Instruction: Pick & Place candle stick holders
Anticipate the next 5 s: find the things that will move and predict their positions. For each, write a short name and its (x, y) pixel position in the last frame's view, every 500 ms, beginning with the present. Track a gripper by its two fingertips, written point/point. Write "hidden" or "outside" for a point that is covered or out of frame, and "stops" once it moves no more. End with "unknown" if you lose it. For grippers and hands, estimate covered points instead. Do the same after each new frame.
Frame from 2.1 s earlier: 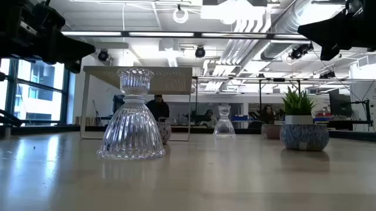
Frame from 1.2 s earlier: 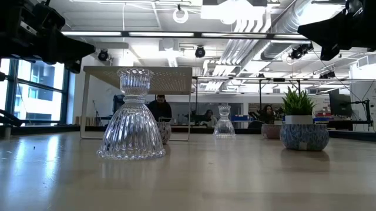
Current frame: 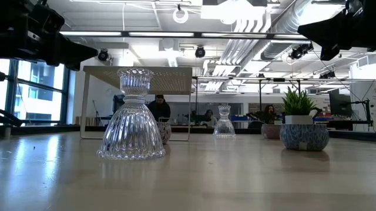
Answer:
robot's left gripper: (96, 54)/(96, 54) (96, 54)/(96, 54) (94, 47)/(94, 47) (95, 43)/(95, 43) (95, 35)/(95, 35) (103, 43)/(98, 33) (104, 40)/(96, 21) (103, 33)/(92, 11) stops
robot's right gripper: (298, 29)/(298, 29) (298, 29)/(298, 29) (298, 29)/(298, 29) (299, 25)/(299, 25) (298, 27)/(297, 32) (299, 16)/(300, 25) (289, 6)/(292, 15) (275, 7)/(281, 15) (264, 40)/(271, 46) (235, 73)/(243, 78) (224, 93)/(232, 97)

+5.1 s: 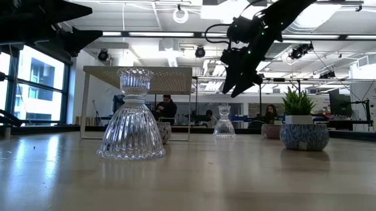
ribbed clear glass candlestick holder: (224, 121) (224, 121) (224, 121) (224, 121) (224, 121) (225, 121) (225, 121) (225, 121) (226, 107) (227, 85) (228, 63)
robot's right gripper: (223, 95)/(231, 99) (220, 95)/(228, 99) (219, 102)/(227, 105) (221, 107)/(228, 108) (218, 113)/(226, 114) (221, 114)/(227, 115) (223, 115)/(227, 115) (224, 115)/(228, 115) (223, 115)/(226, 114) (227, 91)/(230, 91) (231, 53)/(235, 55)

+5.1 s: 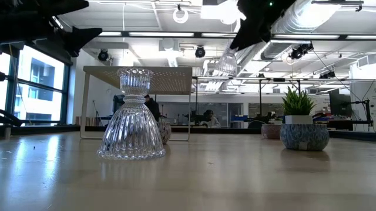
ribbed clear glass candlestick holder: (228, 58) (212, 46) (197, 33) (193, 29) (189, 24) (187, 22) (187, 22) (187, 23) (184, 30) (165, 28) (146, 31)
robot's left gripper: (102, 30)/(89, 5) (103, 17)/outside (119, 10)/outside (155, 14)/(150, 1) (182, 14)/outside (192, 20)/(192, 7) (195, 20)/(197, 11) (197, 21)/(199, 18) (195, 28)/(195, 26) (179, 31)/(181, 31) (146, 24)/(150, 24)
robot's right gripper: (230, 48)/(233, 50) (213, 13)/(216, 18) (202, 21)/(204, 25) (197, 8)/(198, 13) (196, 7)/(197, 12) (194, 4)/(195, 10) (193, 3)/(195, 9) (194, 5)/(195, 11) outside/(197, 7) outside outside

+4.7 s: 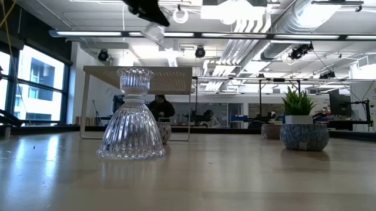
ribbed clear glass candlestick holder: (156, 28) (138, 35) (139, 53) (140, 65) (140, 70) stops
robot's left gripper: (164, 25)/(166, 25) (142, 33)/(146, 32) (146, 53)/(148, 50) (145, 64)/(147, 62) (146, 71)/(148, 69) (145, 75)/(149, 70) (141, 71)/(145, 65) (131, 68)/(135, 63) (117, 55)/(119, 46) (110, 39)/(104, 24) (110, 41)/(103, 25)
robot's right gripper: outside outside outside outside outside outside outside outside (248, 6)/(252, 17) (283, 52)/(283, 62) (291, 86)/(288, 97)

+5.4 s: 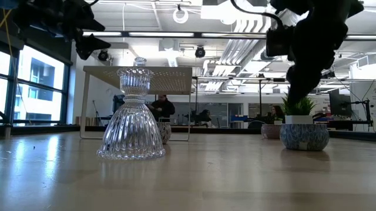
robot's right gripper: (293, 98)/(290, 108) (304, 121)/(299, 128) (304, 121)/(300, 128) (303, 122)/(301, 127) (304, 122)/(302, 127) (306, 126)/(305, 130) (307, 130)/(305, 134) (306, 130)/(304, 134) (298, 129)/(297, 133) (285, 117)/(285, 120) (288, 117)/(287, 119)

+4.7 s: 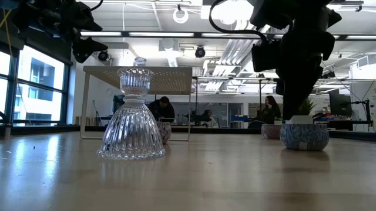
robot's right gripper: (286, 116)/(285, 119) (288, 117)/(288, 120) (289, 117)/(288, 120) (290, 118)/(290, 120) (295, 118)/(294, 120) (298, 121)/(298, 122) (299, 121)/(299, 122) (299, 121)/(299, 122) (301, 121)/(300, 122) (302, 130)/(302, 131) (300, 130)/(299, 131)

